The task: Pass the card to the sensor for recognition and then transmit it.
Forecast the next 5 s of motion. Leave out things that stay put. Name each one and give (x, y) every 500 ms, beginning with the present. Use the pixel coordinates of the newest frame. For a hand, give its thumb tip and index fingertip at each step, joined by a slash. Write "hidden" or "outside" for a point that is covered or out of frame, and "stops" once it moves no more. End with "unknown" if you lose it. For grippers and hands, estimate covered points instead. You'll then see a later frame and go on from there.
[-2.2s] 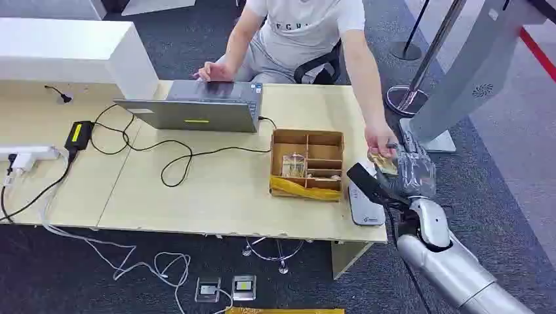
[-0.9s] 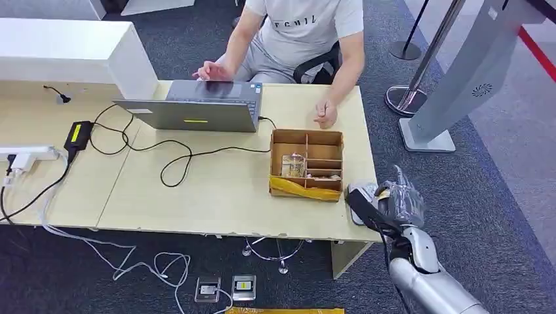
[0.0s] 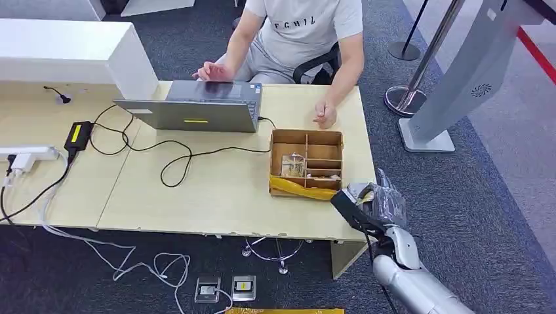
yellow printed card: (368, 198) (403, 137) (378, 125) (354, 126) (334, 114) (308, 96) (307, 101) stops
robot hand: (366, 202)/(362, 191) (397, 144)/(400, 132) (377, 131)/(375, 118) (352, 133)/(353, 119) (346, 142)/(355, 114) (347, 157)/(364, 108) (350, 173)/(366, 124) (347, 187)/(363, 137) (321, 194)/(336, 144) (317, 196)/(330, 148) (319, 197)/(330, 151)
human hand on the left: (209, 79)/(201, 75) (209, 79)/(201, 75) (209, 78)/(201, 74) (209, 78)/(201, 74) (209, 78)/(201, 74) (209, 78)/(201, 74) (210, 79)/(201, 74) (214, 79)/(205, 77) (229, 80)/(223, 87) stops
human hand on the right: (317, 114)/(314, 120) (318, 111)/(314, 118) (335, 105)/(339, 116) (338, 109)/(342, 125) (324, 104)/(328, 118) (309, 92)/(315, 100) (304, 95)/(309, 105) (301, 97)/(304, 109) stops

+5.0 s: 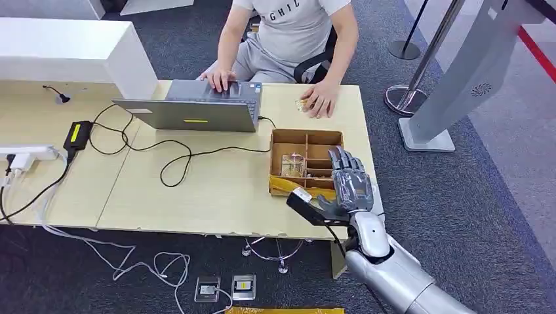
thin beige card: (323, 178) (323, 178) (323, 178) (323, 176) (322, 174) (322, 175) (324, 173) (330, 152) (329, 142) (325, 139) (329, 116)
robot hand: (319, 197)/(330, 151) (322, 198)/(334, 153) (316, 197)/(326, 152) (321, 186)/(324, 165) (324, 182)/(325, 167) (325, 182)/(326, 167) (327, 178)/(329, 165) (333, 156)/(335, 140) (333, 145)/(334, 131) (330, 142)/(329, 129) (330, 140)/(334, 114)
human hand on the left: (232, 80)/(225, 90) (233, 80)/(227, 89) (232, 79)/(225, 87) (232, 79)/(225, 87) (232, 79)/(224, 85) (232, 79)/(224, 84) (232, 79)/(223, 83) (231, 79)/(220, 84) (231, 79)/(219, 83) (230, 78)/(218, 80) (230, 77)/(217, 78)
human hand on the right: (301, 97)/(304, 109) (301, 97)/(304, 109) (301, 97)/(304, 109) (301, 97)/(304, 109) (301, 96)/(305, 109) (301, 96)/(306, 109) (301, 96)/(306, 109) (302, 92)/(307, 104) (322, 90)/(323, 112) (321, 115)/(316, 125) (323, 109)/(320, 118)

